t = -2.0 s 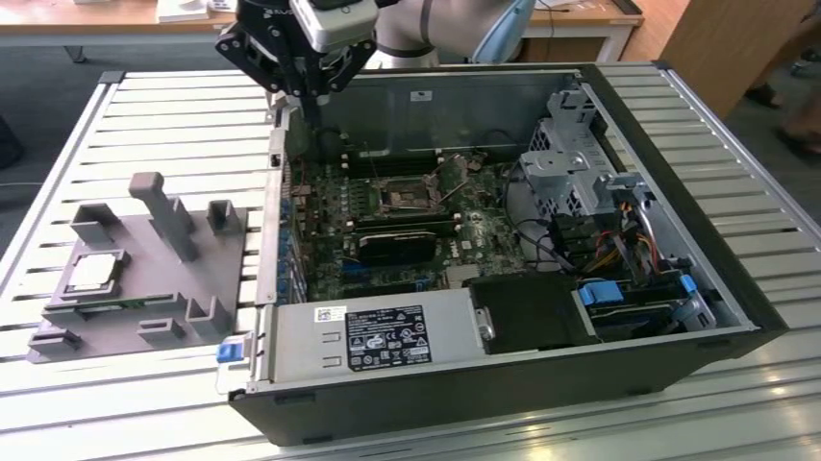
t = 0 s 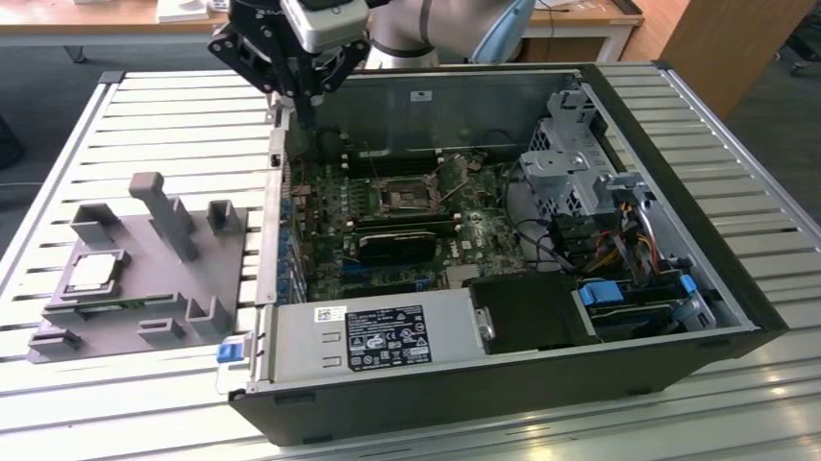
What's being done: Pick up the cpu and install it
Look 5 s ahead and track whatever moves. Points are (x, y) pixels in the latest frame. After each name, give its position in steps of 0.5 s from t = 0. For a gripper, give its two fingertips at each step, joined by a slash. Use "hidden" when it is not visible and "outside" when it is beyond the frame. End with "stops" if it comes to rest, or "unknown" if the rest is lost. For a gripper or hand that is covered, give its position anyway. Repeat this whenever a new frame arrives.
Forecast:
gripper: (312, 144)/(312, 144) (310, 144)/(309, 144) (308, 144)/(307, 144) (306, 144)/(305, 144) (304, 144)/(304, 144) (303, 144)/(302, 144) (300, 145)/(299, 145) (297, 145)/(296, 145) (293, 145)/(293, 145) (290, 146)/(289, 146) (287, 146)/(286, 146)

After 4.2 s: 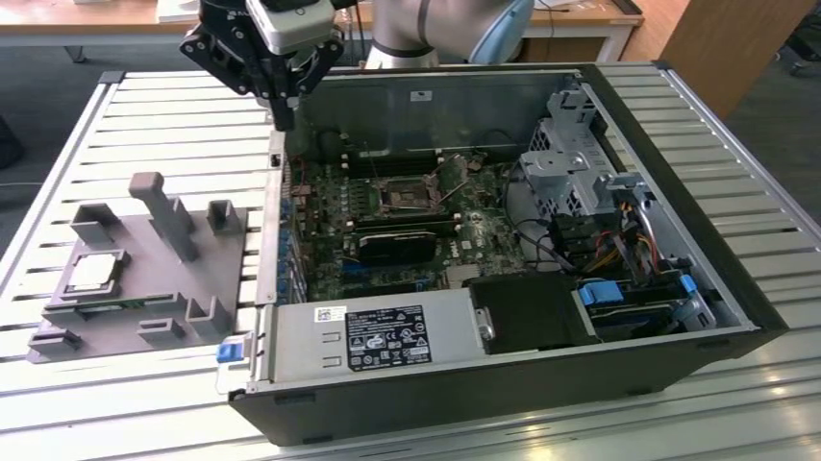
gripper: (292, 145)/(291, 145) (288, 146)/(288, 146) (285, 146)/(285, 146) (282, 146)/(282, 146) (280, 146)/(279, 146) (277, 147)/(276, 147) (274, 147)/(273, 147) (271, 147)/(270, 147) (268, 147)/(268, 147) stops

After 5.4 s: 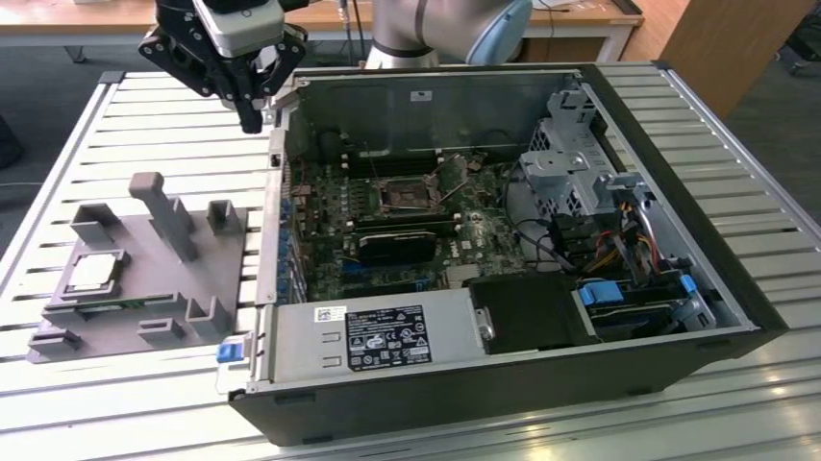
gripper: (260, 148)/(260, 148) (257, 148)/(257, 148) (254, 149)/(254, 149) (252, 149)/(251, 149) (249, 149)/(248, 149) (246, 150)/(246, 150) (243, 150)/(243, 150) (240, 150)/(240, 150) (238, 151)/(237, 151) stops

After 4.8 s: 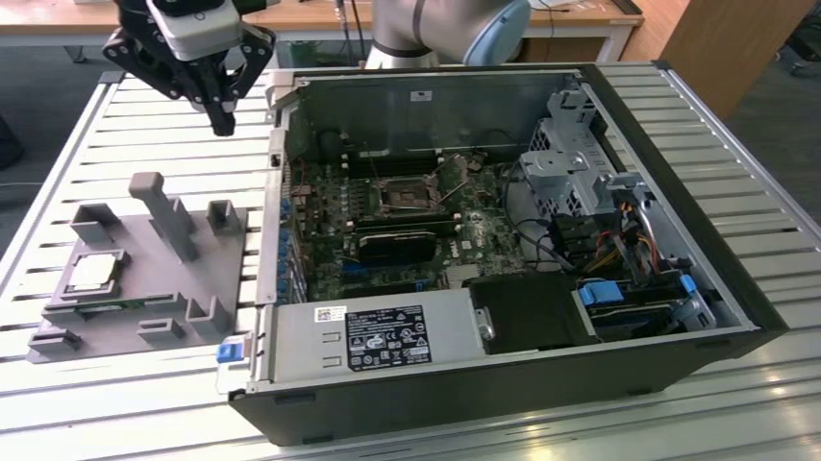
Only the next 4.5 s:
gripper: (233, 151)/(233, 151) (231, 151)/(230, 151) (228, 152)/(227, 152) (225, 152)/(225, 152) (223, 152)/(222, 152) (220, 153)/(219, 153) (217, 153)/(217, 153) (215, 153)/(214, 153) stops

